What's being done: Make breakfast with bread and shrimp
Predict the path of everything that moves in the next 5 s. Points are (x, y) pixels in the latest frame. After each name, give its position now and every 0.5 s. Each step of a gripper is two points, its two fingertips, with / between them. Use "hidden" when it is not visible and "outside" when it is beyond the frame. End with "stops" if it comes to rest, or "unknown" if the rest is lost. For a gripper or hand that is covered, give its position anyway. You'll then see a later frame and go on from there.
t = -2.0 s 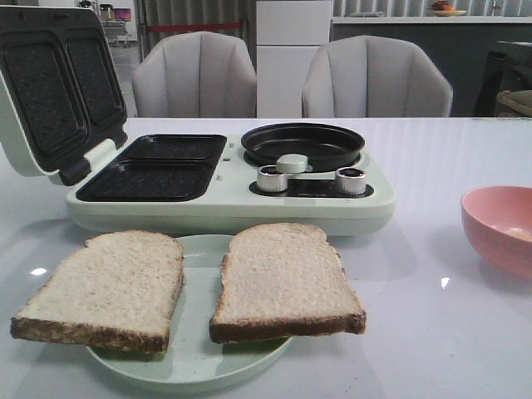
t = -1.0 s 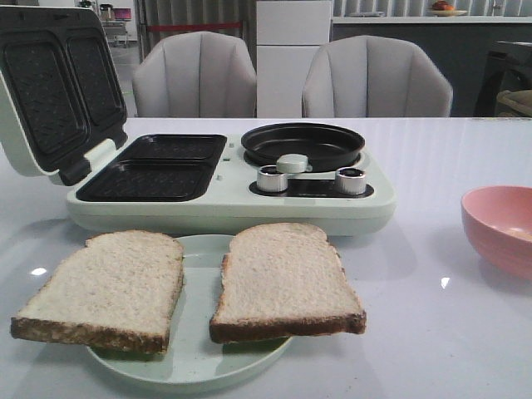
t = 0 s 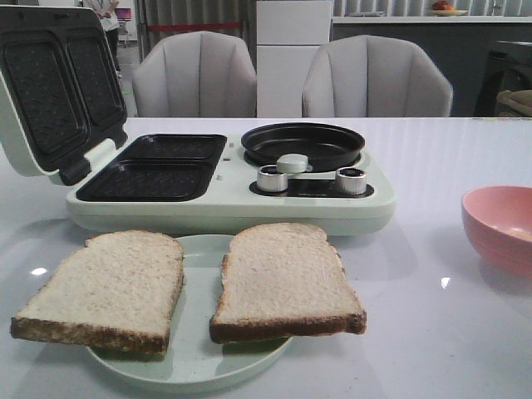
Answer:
bread slice: (106, 289) (106, 289) (106, 289) (106, 289) (106, 289) (107, 289) (108, 287) (107, 258) (116, 140) (155, 70) (174, 99)
robot's left gripper: outside outside outside outside outside (44, 251)/(35, 344) (54, 291)/(48, 332) (41, 263)/(39, 288) outside outside/(82, 16) (125, 43)/(130, 57)

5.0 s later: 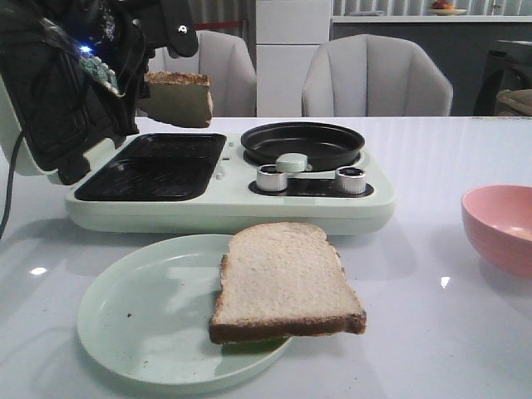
bread slice: (175, 100) (177, 118) (180, 133) (177, 138) stops
robot's left gripper: (126, 45)/(131, 59) (137, 75)/(142, 94) (140, 66)/(150, 105) (110, 43)/(125, 90) outside/(115, 44) outside outside outside outside stops
robot's right gripper: outside outside outside outside outside outside outside outside (357, 272)/(409, 305) (317, 270)/(362, 298) (309, 281)/(344, 304)

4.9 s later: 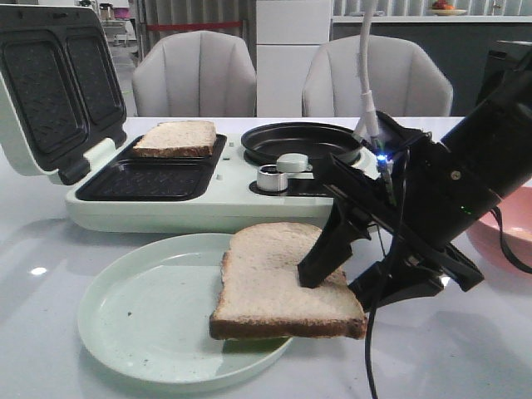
bread slice: (285, 283) (286, 268) (267, 180) (183, 91) (147, 132) (136, 168) stops
robot's right gripper: (307, 280)/(347, 306) (313, 264)/(336, 279) (301, 150)/(322, 168) (201, 64)/(220, 82) (174, 124)/(189, 138) (161, 116)/(195, 149) (164, 13)/(207, 44) outside outside outside outside

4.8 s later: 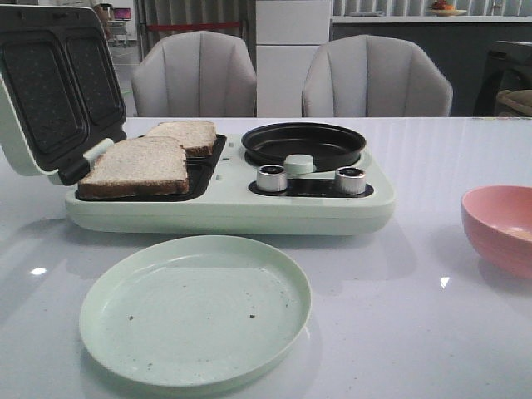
sandwich maker lid: (58, 91) (58, 91) (58, 91) (58, 91) (96, 111) (135, 131) (151, 140) stops

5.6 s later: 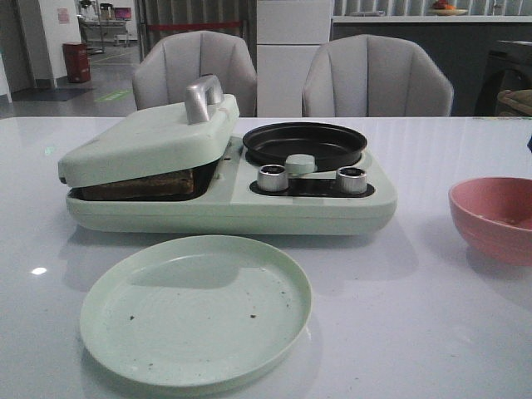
pink bowl: (503, 220) (460, 88) (351, 17) (307, 26) (313, 8) (323, 38) (324, 46) (322, 44) (336, 56) (410, 124) (485, 192)
shrimp pieces: (510, 228) (451, 107) (345, 47) (302, 62) (312, 18) (321, 71) (320, 109) (317, 135) (314, 155) stops
robot's right gripper: outside (522, 51)/outside outside outside outside outside outside (314, 14)/outside outside outside outside

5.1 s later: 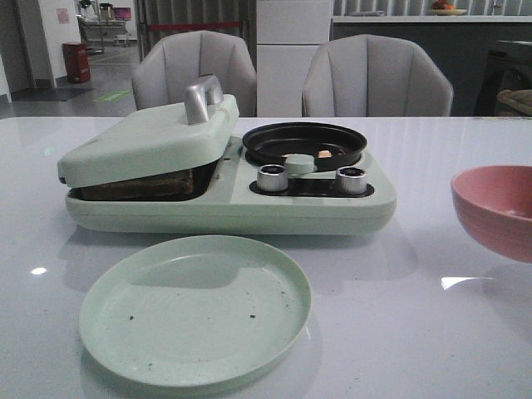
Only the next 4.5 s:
pink bowl: (506, 212) (505, 233) (505, 240) stops

